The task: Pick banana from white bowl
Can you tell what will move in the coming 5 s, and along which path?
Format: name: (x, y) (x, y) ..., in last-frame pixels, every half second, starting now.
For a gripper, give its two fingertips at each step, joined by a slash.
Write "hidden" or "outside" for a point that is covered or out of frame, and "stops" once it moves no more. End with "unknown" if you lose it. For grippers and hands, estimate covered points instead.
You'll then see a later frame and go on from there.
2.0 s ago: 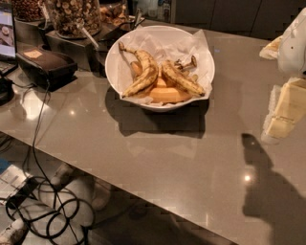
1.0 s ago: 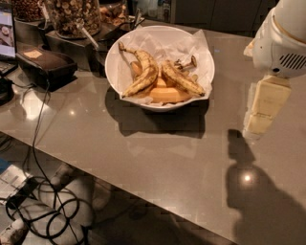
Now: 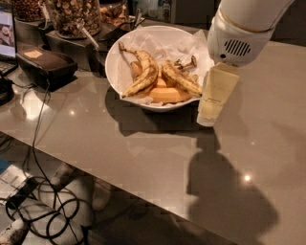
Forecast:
robot gripper: (205, 123)/(211, 47) (193, 110)/(210, 43) (183, 95)/(210, 41) (174, 90)/(208, 45) (170, 86)/(207, 50) (170, 84)/(205, 54) (169, 83)/(201, 57) (168, 83)/(197, 58) (168, 81)/(193, 60) (168, 80)/(190, 62) (167, 80)/(188, 64)

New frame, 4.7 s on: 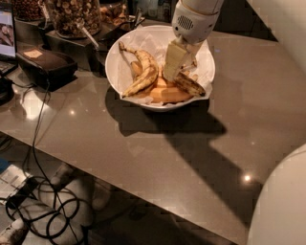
spotted ripe banana: (182, 79) (182, 79) (182, 79) (183, 79) (184, 79) (185, 76) (185, 70) (189, 71) (178, 71) (161, 71) (143, 70)
robot gripper: (168, 79)/(189, 62) (166, 81)/(187, 65) (167, 83)/(185, 68) (170, 84)/(184, 70) (171, 84)/(184, 70) (173, 81)/(184, 68) (174, 75)/(185, 62) (177, 76)/(189, 62) (167, 77)/(179, 63) (151, 78)/(162, 63) (134, 79)/(145, 63)

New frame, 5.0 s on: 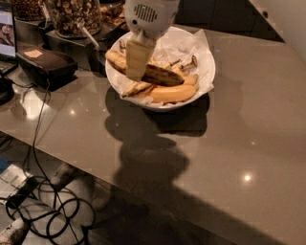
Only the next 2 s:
spotted ripe banana: (143, 70) (140, 70) (134, 74) (128, 78) (122, 81)
robot gripper: (134, 79)/(145, 63) (131, 79)/(142, 63) (125, 85)/(137, 67) (120, 89)/(132, 70) (114, 93)/(127, 74)

